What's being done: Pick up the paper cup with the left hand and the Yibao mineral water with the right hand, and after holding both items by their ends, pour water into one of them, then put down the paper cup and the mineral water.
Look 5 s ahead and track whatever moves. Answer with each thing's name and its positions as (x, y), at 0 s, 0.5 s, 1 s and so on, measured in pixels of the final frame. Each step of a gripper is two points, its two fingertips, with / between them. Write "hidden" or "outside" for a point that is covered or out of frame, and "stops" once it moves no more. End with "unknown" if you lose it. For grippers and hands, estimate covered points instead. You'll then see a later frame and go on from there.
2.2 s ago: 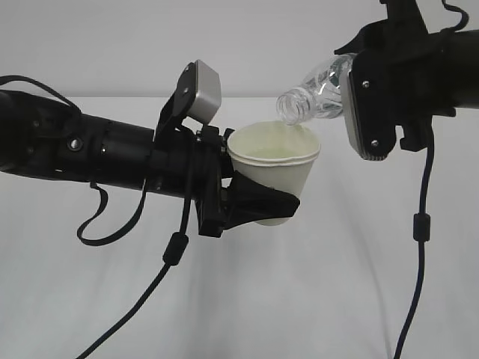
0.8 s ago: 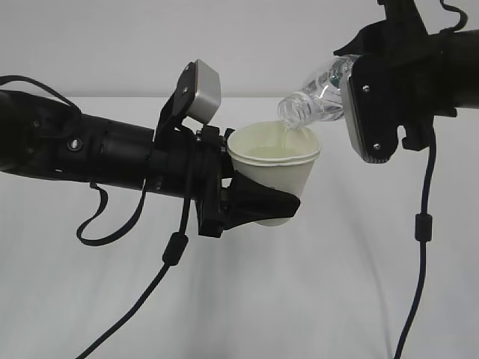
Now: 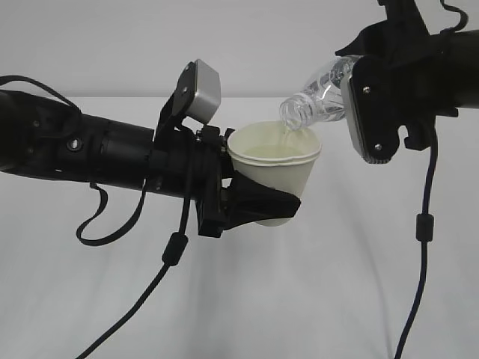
white paper cup: (275, 172) (275, 172) (274, 170) (273, 168) (271, 164) (268, 159) (266, 152) (262, 140) (256, 133) (250, 125) (236, 117)
clear water bottle with green label: (358, 82) (358, 82) (358, 82) (358, 81) (358, 79) (358, 75) (356, 70) (352, 64) (352, 60) stops
robot's left gripper: (288, 174)/(298, 203) (288, 174)/(298, 203) (288, 174)/(298, 203) (286, 170)/(297, 197) (284, 167)/(296, 194) (280, 162)/(293, 187) (277, 155)/(292, 178) (273, 145)/(290, 167) (264, 135)/(283, 155) (257, 128)/(277, 146) (241, 120)/(261, 136)
robot's right gripper: (350, 95)/(340, 55) (350, 95)/(340, 55) (350, 95)/(341, 55) (349, 96)/(342, 55) (348, 96)/(343, 55) (345, 97)/(346, 54) (341, 97)/(349, 55) (332, 95)/(347, 56) (328, 95)/(345, 57) (327, 94)/(346, 58) (329, 97)/(350, 64)

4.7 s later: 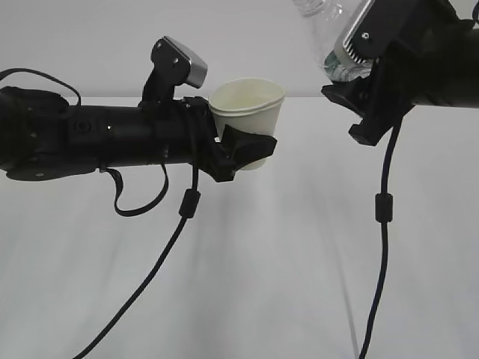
white paper cup: (247, 122) (229, 114) (226, 113) (223, 111) (219, 109) (215, 106) (215, 104) (217, 101) (219, 99) stops
clear water bottle with green label: (352, 55) (352, 60) (362, 56) (372, 52) (380, 48) (388, 43) (394, 40) (400, 38) (403, 38) (399, 50) (394, 61)
robot's left gripper: (253, 126)/(274, 143) (236, 118)/(256, 134) (230, 116)/(251, 131) (230, 116)/(251, 131) (223, 114)/(244, 129) (220, 111)/(240, 125) (223, 108)/(244, 122) (226, 105)/(246, 119) (228, 104)/(248, 117) stops
robot's right gripper: (327, 93)/(348, 58) (328, 101)/(349, 69) (327, 99)/(349, 69) (339, 90)/(365, 64) (355, 75)/(383, 53) (357, 69)/(385, 51) (353, 66)/(381, 51) (359, 62)/(388, 48) (371, 55)/(401, 43) (367, 67)/(396, 58) (366, 76)/(395, 67)

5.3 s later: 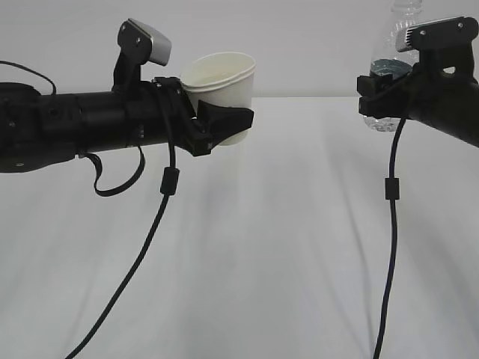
clear water bottle with green label: (391, 69) (384, 85) (378, 102) (372, 120) (369, 131) (366, 140) (365, 141) (365, 140) (364, 139) (366, 142) (366, 144)
robot's right gripper: (362, 85)/(390, 78) (357, 97)/(385, 92) (351, 116)/(377, 110) (345, 132)/(370, 127) (343, 140)/(367, 133) (340, 153)/(363, 146) (339, 153)/(362, 147) (339, 151)/(362, 144) (338, 151)/(363, 144) (338, 148)/(370, 140) (343, 165)/(376, 157)

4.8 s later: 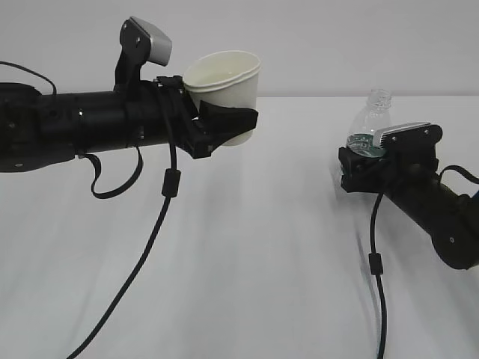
white paper cup: (223, 96) (224, 97) (226, 99) (226, 99) (226, 99) (227, 100) (227, 102) (229, 105) stops
robot's left gripper: (237, 100)/(255, 116) (237, 101)/(255, 116) (239, 102)/(257, 117) (239, 102)/(258, 118) (239, 102)/(258, 118) (239, 103)/(258, 119) (241, 107)/(259, 124) (241, 107)/(259, 125) (244, 106)/(261, 123) (244, 106)/(261, 124) (245, 109)/(262, 128)
robot's right gripper: (342, 155)/(375, 147) (343, 177)/(375, 169) (351, 170)/(386, 161) (364, 163)/(401, 153) (381, 140)/(422, 130) (402, 108)/(447, 98) (434, 88)/outside outside outside outside outside

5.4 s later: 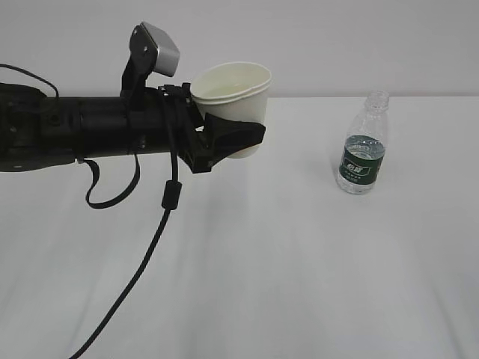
white paper cup: (232, 108) (231, 111) (219, 111) (180, 99) (153, 91) (141, 102) (131, 114) (124, 114) (121, 121) (119, 128) (112, 124)
robot's left gripper: (246, 111)/(262, 130) (242, 114)/(259, 132) (226, 114)/(245, 130) (188, 102)/(207, 114) (161, 94)/(180, 105) (148, 107)/(167, 115) (135, 118)/(155, 124) (130, 118)/(151, 124) (128, 128)/(148, 132) (123, 132)/(143, 136) (115, 132)/(137, 136)

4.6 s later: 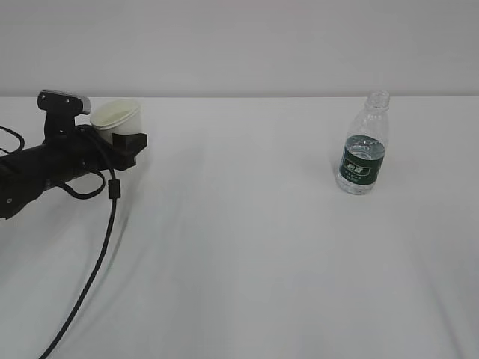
white paper cup: (118, 129) (109, 122) (99, 119) (101, 131) (103, 143) (104, 149) (105, 147) (105, 151) (105, 152) (109, 153) (111, 153)
robot's left gripper: (122, 134)/(143, 138) (110, 129)/(132, 133) (99, 123)/(121, 127) (101, 132)/(122, 136) (104, 147)/(125, 151) (106, 155)/(126, 158) (106, 150)/(129, 154) (105, 152)/(129, 156) (105, 153)/(130, 157) (104, 167)/(130, 171) (105, 168)/(131, 173)

